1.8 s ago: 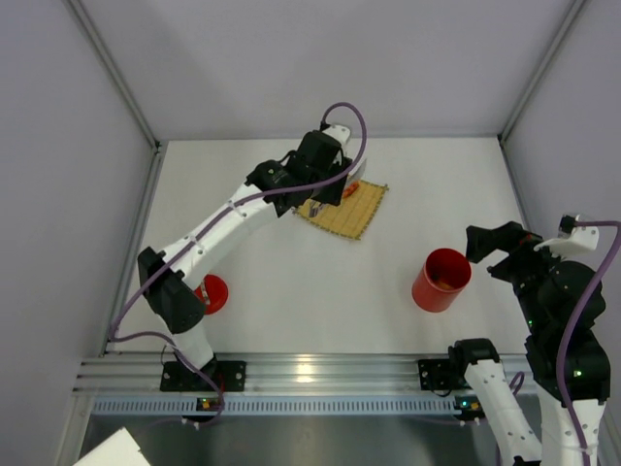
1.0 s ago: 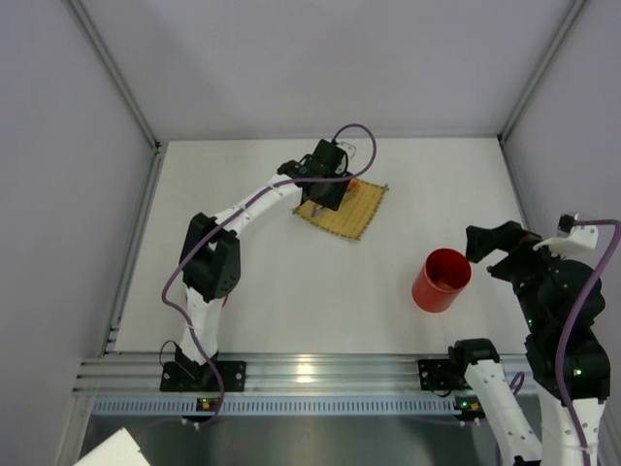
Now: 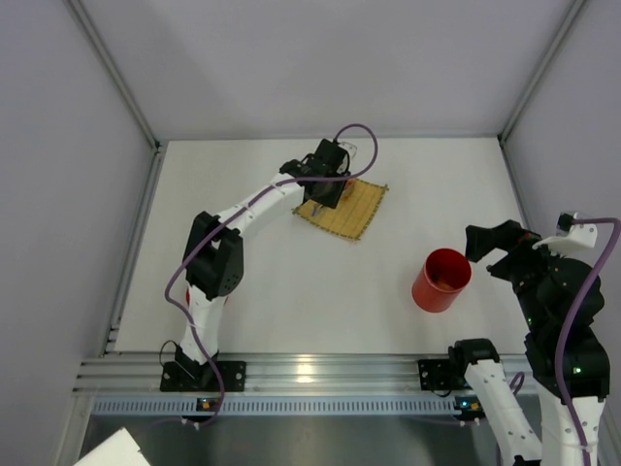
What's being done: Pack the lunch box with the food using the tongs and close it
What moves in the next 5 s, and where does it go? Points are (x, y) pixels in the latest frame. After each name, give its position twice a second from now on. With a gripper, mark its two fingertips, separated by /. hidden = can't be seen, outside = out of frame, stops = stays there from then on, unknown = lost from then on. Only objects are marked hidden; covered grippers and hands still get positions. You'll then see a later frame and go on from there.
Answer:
metal tongs: (333, 198) (336, 197) (366, 226) (404, 265) (409, 276) (409, 280) (412, 277) (331, 208) (313, 204) (317, 207) (320, 209)
elongated red-orange food piece: (347, 187) (353, 183) (392, 209) (440, 245) (445, 260) (440, 264) (434, 274) stops
robot's left gripper: (325, 199)/(334, 203) (324, 194)/(334, 198) (359, 222)/(369, 229) (390, 264)/(399, 274) (395, 274)/(403, 285) (399, 278)/(408, 290) (402, 269)/(416, 286) (316, 198)/(338, 205) (296, 208)/(316, 212) (305, 212)/(324, 216) (309, 212)/(326, 215)
robot's right gripper: (471, 226)/(508, 239) (468, 227)/(505, 240) (468, 227)/(505, 240) (467, 228)/(505, 240) (468, 227)/(506, 239) (467, 227)/(505, 238) (467, 227)/(505, 238) (465, 227)/(503, 239) (457, 230)/(493, 241) stops

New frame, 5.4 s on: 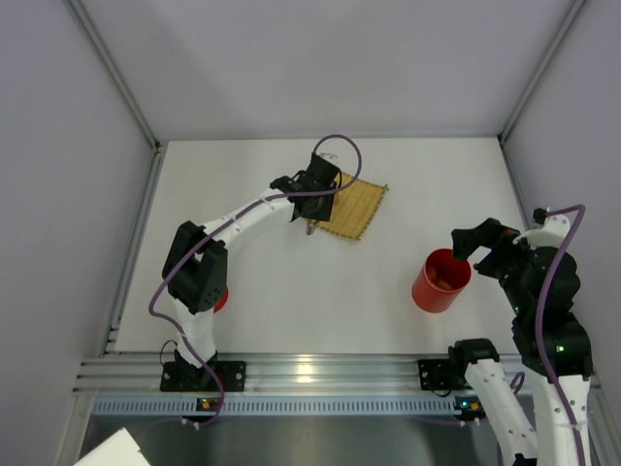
metal tongs: (321, 210) (327, 206) (363, 227) (395, 264) (410, 283) (412, 286) (390, 270) (269, 201) (261, 209) (259, 216) (259, 226)
round orange food slice: hidden hidden (395, 211) (429, 242) (441, 263) hidden (444, 279) stops
robot's left gripper: (313, 213)/(324, 215) (315, 210)/(327, 213) (353, 222)/(365, 228) (384, 263)/(396, 273) (399, 279)/(410, 290) (399, 281)/(414, 296) (382, 266)/(398, 279) (256, 208)/(274, 206) (243, 225)/(261, 219) (248, 231)/(268, 225) (246, 234)/(272, 226)
robot's right gripper: (456, 230)/(492, 241) (455, 230)/(492, 241) (455, 230)/(492, 241) (455, 230)/(492, 241) (455, 230)/(492, 241) (455, 230)/(492, 241) (455, 230)/(492, 241) (450, 228)/(485, 239) (445, 227)/(481, 236) stops

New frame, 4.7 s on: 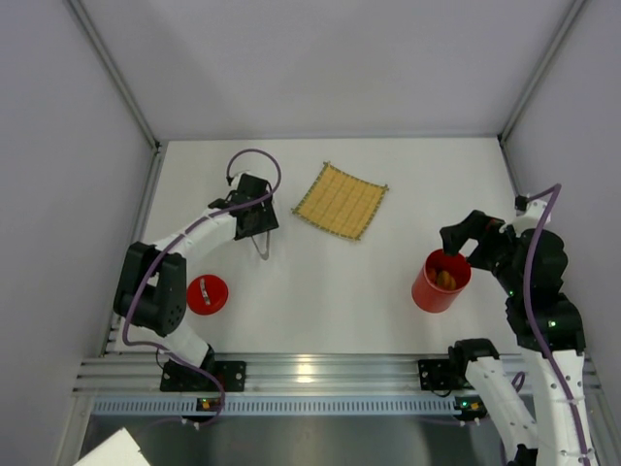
red lid with metal handle: (207, 294) (207, 294) (207, 294) (207, 294) (207, 294) (207, 294) (211, 291) (211, 278) (269, 240) (362, 220) (420, 233)
robot's left gripper: (247, 233)/(271, 226) (243, 233)/(269, 225) (205, 253)/(230, 239) (193, 282)/(216, 265) (196, 299)/(214, 282) (199, 293)/(207, 285) (204, 289)/(207, 287) (204, 277)/(206, 275) (241, 231)/(244, 229) (368, 215)/(371, 215) (423, 221)/(426, 223)
robot's right gripper: (443, 229)/(479, 237) (441, 229)/(476, 237) (431, 237)/(464, 243) (420, 243)/(451, 247) (418, 244)/(448, 247) (418, 244)/(448, 248) (418, 244)/(447, 248) (419, 243)/(449, 248) (430, 230)/(463, 237) (458, 221)/(495, 235) (480, 225)/(520, 244)

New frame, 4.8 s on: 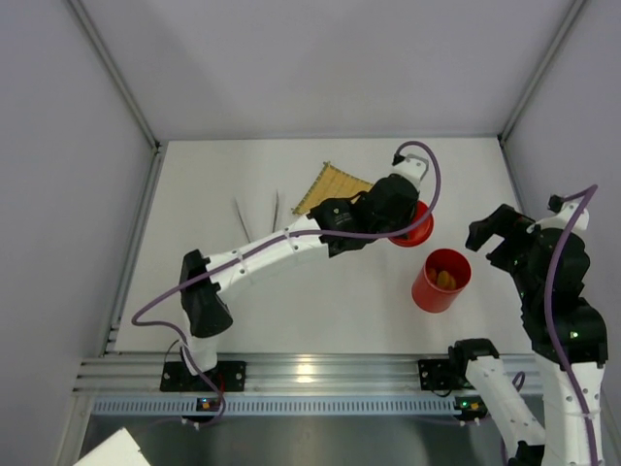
red lid with metal handle: (409, 223) (441, 251) (449, 261) (448, 268) stops
robot's left gripper: (405, 218)/(409, 220) (444, 244)/(447, 246) (447, 252)/(450, 254) (446, 263)/(449, 265) (447, 263)/(452, 268) (444, 258)/(459, 272) (438, 252)/(454, 266) (428, 240)/(445, 254) (422, 239)/(439, 252) stops
robot's right gripper: (474, 224)/(513, 241) (484, 226)/(524, 247) (484, 226)/(524, 247) (483, 227)/(523, 247) (480, 230)/(520, 249) (481, 230)/(520, 250) (485, 227)/(525, 248) (494, 224)/(534, 248) (500, 236)/(532, 263) (498, 265)/(507, 275) (481, 279)/(484, 282)

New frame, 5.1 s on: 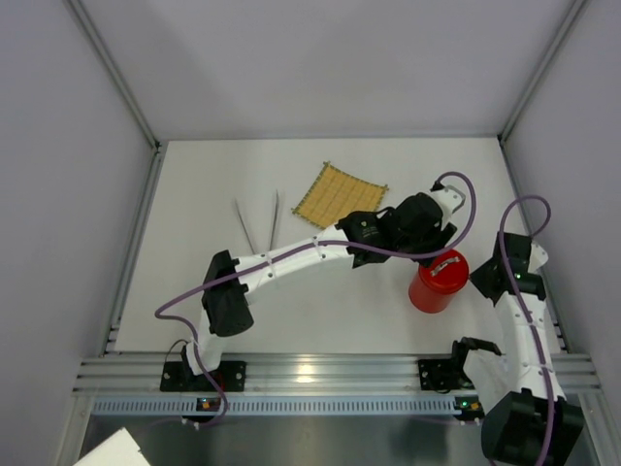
red lid with metal handle: (443, 271) (439, 269) (436, 268) (425, 265) (412, 260) (408, 257) (407, 255) (406, 254) (405, 254) stops
red cylindrical lunch box: (439, 281) (434, 280) (431, 279) (420, 276) (408, 272) (405, 269) (404, 267) (404, 266) (403, 266) (401, 265) (400, 262)
robot's left gripper: (423, 241)/(439, 254) (426, 247)/(441, 260) (425, 248)/(440, 261) (420, 253)/(435, 266) (413, 249)/(428, 261) (409, 244)/(424, 256) (409, 243)/(424, 254) (408, 245)/(424, 256) (407, 243)/(425, 256) (388, 240)/(408, 254) (375, 224)/(397, 237)
robot's right gripper: (477, 282)/(479, 284) (465, 284)/(466, 285) (460, 283)/(461, 284) (448, 280)/(448, 280) (434, 282)/(434, 283) (431, 279)/(431, 279) (430, 278)/(430, 278) (430, 278)/(431, 278) (430, 277)/(431, 278) (432, 273)/(432, 274) (442, 273)/(443, 275)

